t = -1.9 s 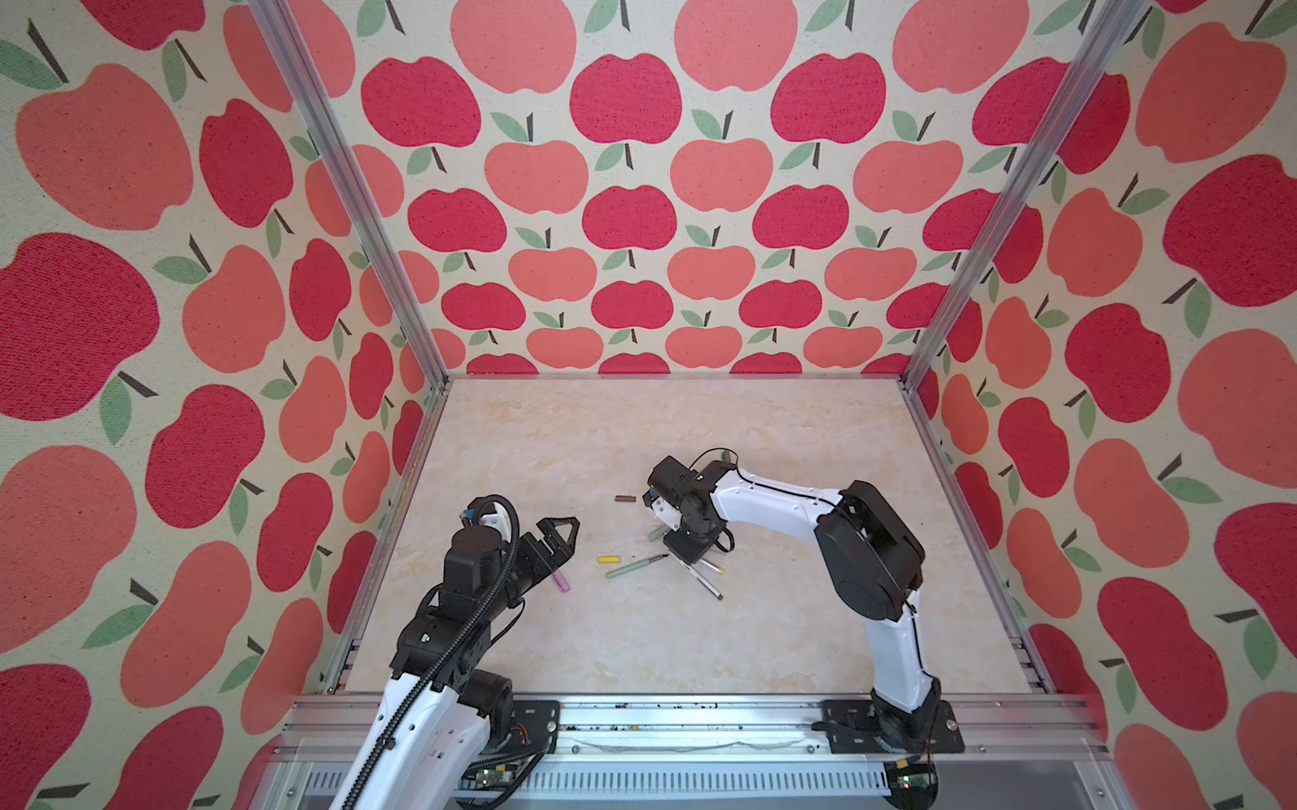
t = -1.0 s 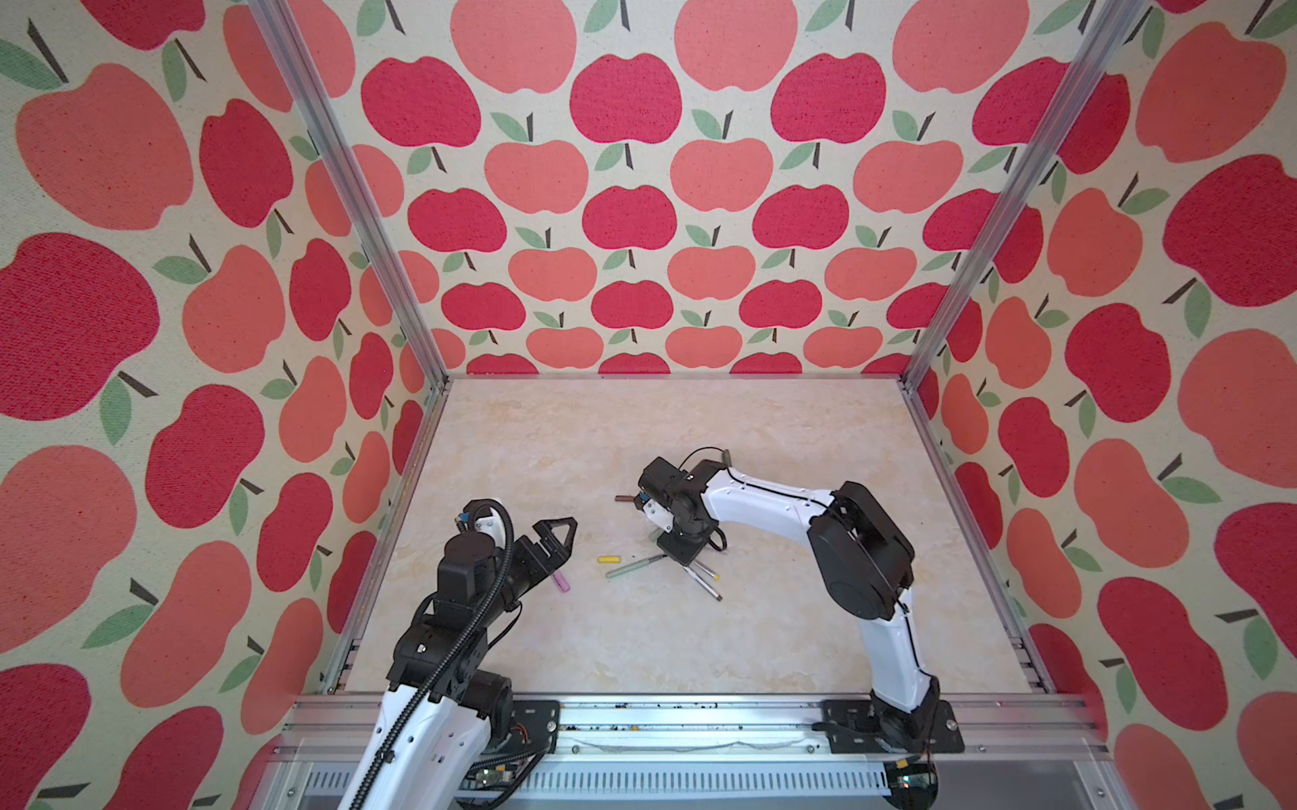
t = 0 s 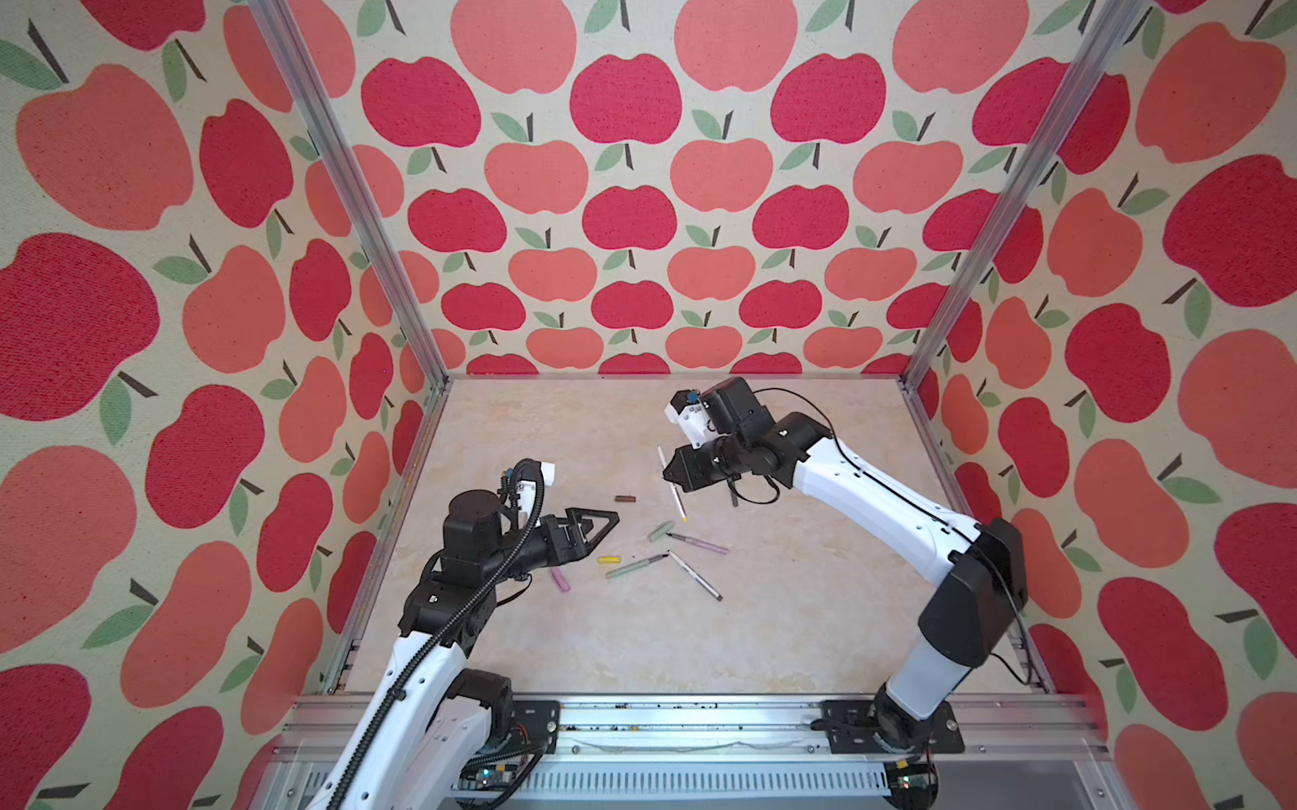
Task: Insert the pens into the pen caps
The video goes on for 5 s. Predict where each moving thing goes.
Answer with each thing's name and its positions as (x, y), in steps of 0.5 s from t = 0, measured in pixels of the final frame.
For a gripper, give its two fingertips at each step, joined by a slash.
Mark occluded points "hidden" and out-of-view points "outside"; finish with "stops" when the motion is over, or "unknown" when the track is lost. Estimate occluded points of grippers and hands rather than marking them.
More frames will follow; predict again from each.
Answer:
white pen with yellow end: (671, 484) (642, 468) (628, 476) (622, 482) (625, 484) (615, 490) (582, 518) (556, 556) (556, 563) (559, 557) (558, 553)
left gripper: (618, 514)/(614, 522) (632, 498)/(626, 506) (634, 492)/(628, 500) (634, 492)/(628, 500) (634, 491)/(629, 499) (623, 494)/(620, 502) (591, 521)/(589, 529) (568, 558)/(566, 567) (567, 564)/(565, 572) (570, 556)/(568, 564) (570, 553)/(568, 561)
right gripper: (663, 472)/(665, 478) (636, 454)/(638, 460) (620, 462)/(622, 468) (616, 468)/(618, 474) (617, 468)/(619, 475) (620, 468)/(622, 475) (619, 490)/(626, 496) (611, 536)/(626, 544) (604, 555)/(621, 567) (601, 551)/(618, 564) (596, 535)/(611, 548)

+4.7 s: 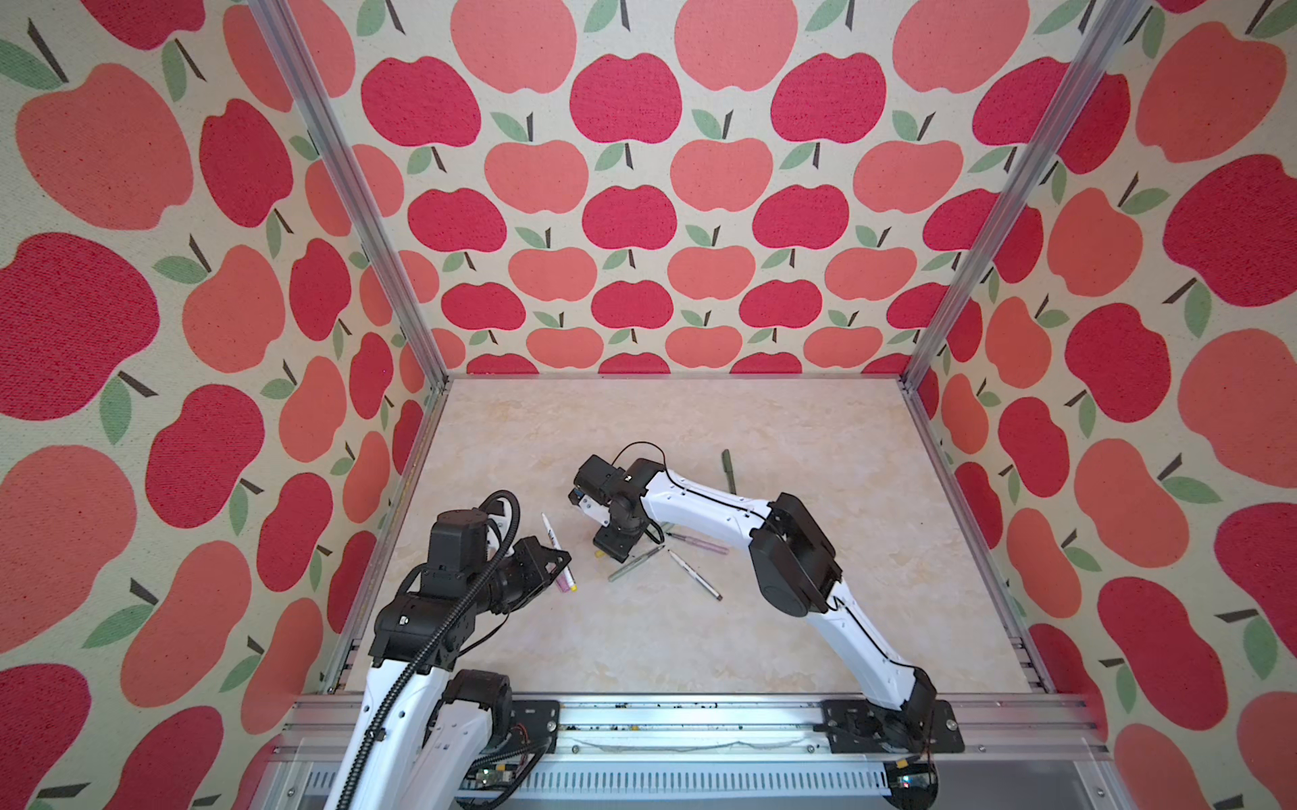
white pen with yellow end: (559, 553) (557, 553) (555, 555) (553, 563) (553, 567) (554, 567) (559, 571) (580, 569) (610, 555) (624, 526) (626, 526)
yellow pen cap: hidden (598, 539) (598, 539) (598, 539) hidden hidden hidden hidden (644, 464) (628, 470) (624, 469)
left gripper: (571, 553)/(570, 561) (570, 553)/(567, 561) (567, 556)/(565, 564) (565, 565)/(563, 573) (565, 567)/(563, 575) (566, 567)/(564, 575) (571, 573)/(570, 581) (590, 573)/(588, 581) (618, 559)/(616, 567) (632, 531)/(630, 539) (636, 531)/(634, 539)
right gripper: (600, 549)/(616, 561) (594, 526)/(608, 539) (595, 527)/(607, 539) (590, 531)/(600, 539) (590, 539)/(600, 547) (590, 538)/(600, 546) (602, 535)/(610, 541) (624, 502)/(630, 510) (640, 462)/(642, 468) (624, 466)/(626, 472) (620, 465)/(622, 471)

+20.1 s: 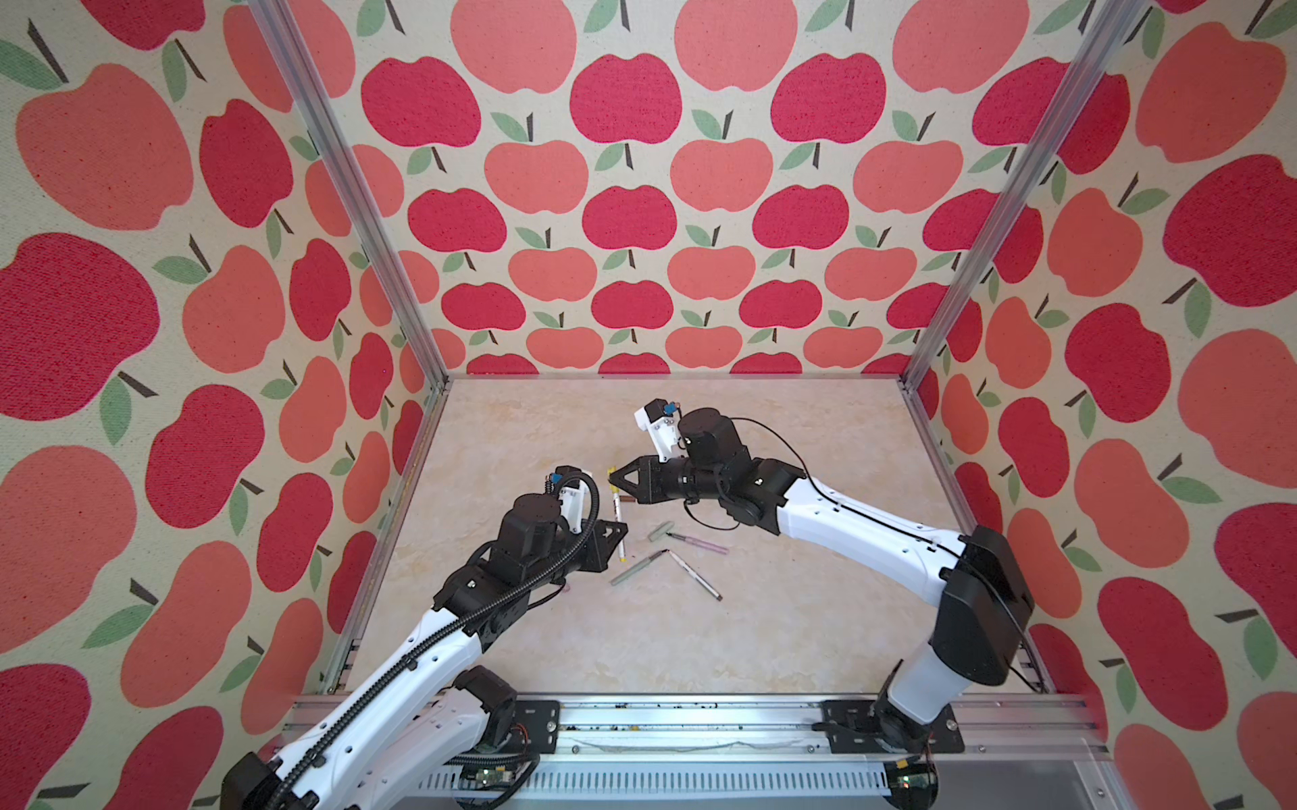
white pen with yellow end: (620, 522) (613, 517) (614, 509) (618, 514) (620, 527) (622, 530) (624, 527) (627, 517) (631, 500) (631, 489) (630, 488)
yellow pen cap: (612, 480) (610, 476) (613, 467) (623, 473) (627, 489) (632, 492) (632, 489) (632, 479) (634, 463) (634, 452) (634, 450)
left gripper: (628, 524)/(626, 533) (621, 517)/(619, 525) (622, 511)/(620, 519) (626, 519)/(624, 527) (629, 531)/(625, 539) (630, 532)/(626, 541) (632, 531)/(628, 539) (635, 518)/(631, 526) (639, 500)/(635, 508) stops
right gripper: (608, 476)/(610, 482) (606, 471)/(608, 478) (611, 472)/(613, 480) (623, 484)/(625, 492) (618, 481)/(620, 489) (618, 478)/(620, 484) (616, 473)/(618, 479) (617, 460)/(619, 467) (619, 443)/(621, 450) (620, 433)/(622, 441) (620, 431)/(622, 439)

